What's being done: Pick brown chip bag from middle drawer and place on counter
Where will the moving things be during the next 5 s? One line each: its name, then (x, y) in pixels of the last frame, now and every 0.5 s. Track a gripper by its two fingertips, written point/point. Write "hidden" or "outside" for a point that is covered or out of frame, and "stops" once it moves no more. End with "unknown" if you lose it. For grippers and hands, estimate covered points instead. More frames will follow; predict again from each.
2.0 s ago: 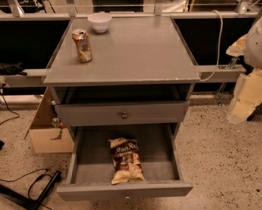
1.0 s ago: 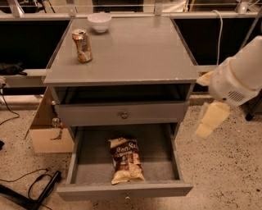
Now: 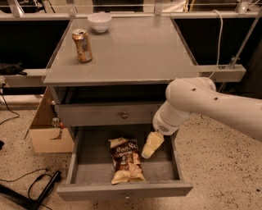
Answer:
brown chip bag: (126, 161) (126, 161) (126, 161) (126, 161) (126, 161) (126, 161) (126, 161) (126, 160) (127, 160) (130, 159) (140, 157)
robot gripper: (145, 157)/(150, 126) (142, 155)/(148, 125) (140, 155)/(146, 126) (132, 155)/(138, 132) (124, 157)/(131, 139) (120, 160)/(129, 142) (116, 166)/(126, 149) (116, 170)/(125, 157) (120, 169)/(125, 161) (123, 168)/(127, 162) (134, 167)/(138, 162)

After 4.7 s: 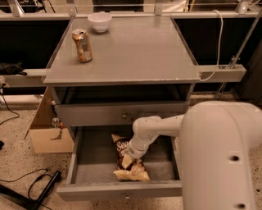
brown chip bag: (131, 159) (144, 156) (153, 136) (156, 118) (164, 99) (175, 71) (172, 49) (160, 31) (155, 21) (155, 17) (154, 18)
robot gripper: (124, 168)/(128, 162) (139, 167)/(143, 161) (148, 147)/(152, 142) (151, 128)/(155, 123) (158, 110)/(163, 105) (168, 83)/(174, 78) (165, 61)/(170, 57) (154, 43)/(159, 39) (148, 33)/(154, 30) (147, 29)/(153, 25) (145, 30)/(152, 27)

